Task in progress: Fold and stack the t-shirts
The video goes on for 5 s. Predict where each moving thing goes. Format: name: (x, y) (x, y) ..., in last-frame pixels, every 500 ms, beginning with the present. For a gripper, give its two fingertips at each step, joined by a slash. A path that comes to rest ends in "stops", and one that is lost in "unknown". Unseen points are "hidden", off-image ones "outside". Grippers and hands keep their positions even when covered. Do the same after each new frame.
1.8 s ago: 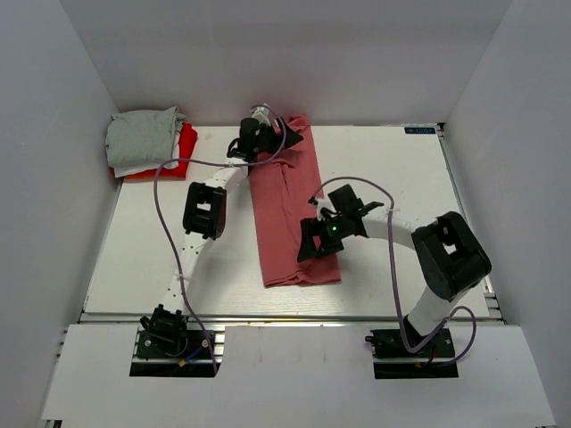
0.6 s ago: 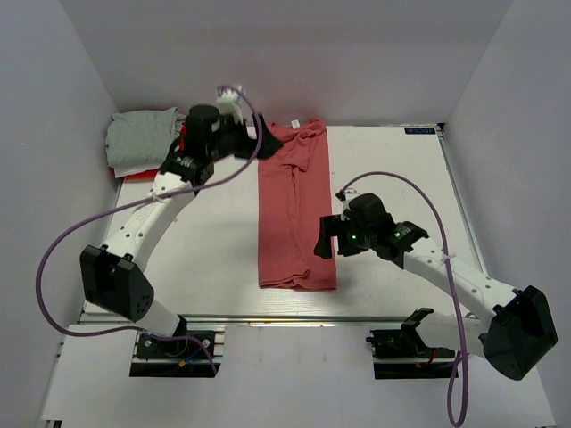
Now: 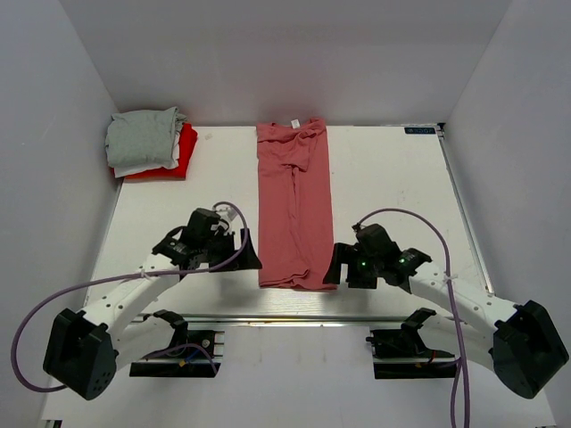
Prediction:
pink t-shirt: (295, 205) (295, 205) (295, 205) (295, 198) (294, 181) (294, 175) stops
robot's left gripper: (237, 269)/(261, 267) (250, 283)/(269, 283) (265, 278)/(269, 279) (277, 259)/(277, 259) (274, 216)/(274, 216) (270, 183)/(270, 183) (267, 176)/(267, 176) (261, 174)/(276, 168) (241, 149)/(260, 137) (249, 196)/(271, 190) (251, 215)/(272, 212)
robot's right gripper: (324, 281)/(348, 284) (325, 284)/(343, 288) (327, 283)/(334, 284) (325, 267)/(325, 267) (323, 210)/(323, 210) (324, 177)/(324, 177) (321, 175)/(321, 175) (317, 167)/(322, 168) (320, 141)/(340, 148) (327, 200)/(348, 204) (318, 213)/(336, 220)

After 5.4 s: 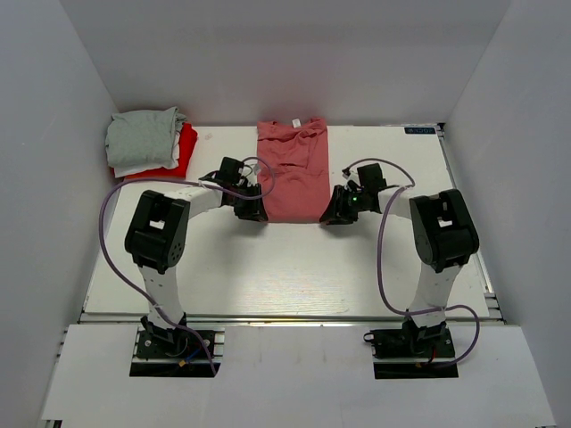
pink t-shirt: (293, 172) (296, 182) (296, 206) (294, 206) (291, 200) (290, 194) (292, 190) (296, 187) stops
robot's left gripper: (262, 220)/(268, 219) (264, 230)/(264, 230) (262, 221)/(262, 221) (257, 196)/(257, 196) (256, 179)/(256, 179) (257, 172)/(257, 172) (266, 162)/(266, 162) (271, 160)/(272, 160) (251, 154)/(272, 152) (258, 163)/(278, 168) (261, 177)/(280, 184)
robot's right gripper: (320, 220)/(326, 222) (329, 223)/(329, 223) (339, 226)/(339, 226) (331, 187)/(331, 187) (324, 176)/(324, 176) (321, 170)/(321, 170) (327, 174)/(327, 174) (332, 171)/(332, 171) (327, 146)/(346, 155) (334, 172)/(354, 179) (338, 175)/(360, 180)

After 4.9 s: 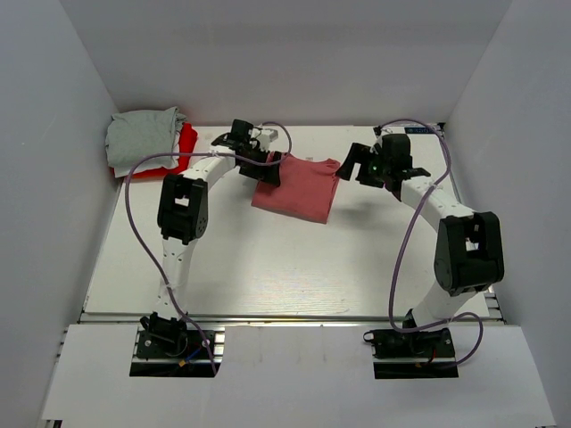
pink t-shirt: (296, 187) (296, 187) (293, 187) (260, 166) (219, 146) (194, 135) (168, 124) (149, 121) (141, 135) stops
robot's left gripper: (261, 178)/(280, 184) (262, 179)/(277, 184) (272, 183)/(272, 183) (250, 157)/(250, 157) (193, 131)/(194, 131) (157, 107)/(158, 107) (128, 102)/(129, 102) (118, 117)/(119, 117) (96, 122)/(125, 117) (143, 128)/(171, 126) (236, 159)/(261, 163)
robot's right gripper: (337, 173)/(359, 178) (340, 184)/(362, 189) (343, 192)/(365, 197) (345, 197)/(367, 203) (347, 195)/(369, 201) (347, 198)/(369, 204) (345, 198)/(368, 205) (345, 195)/(367, 202) (346, 195)/(368, 203) (347, 195)/(370, 202) (344, 189)/(367, 195)

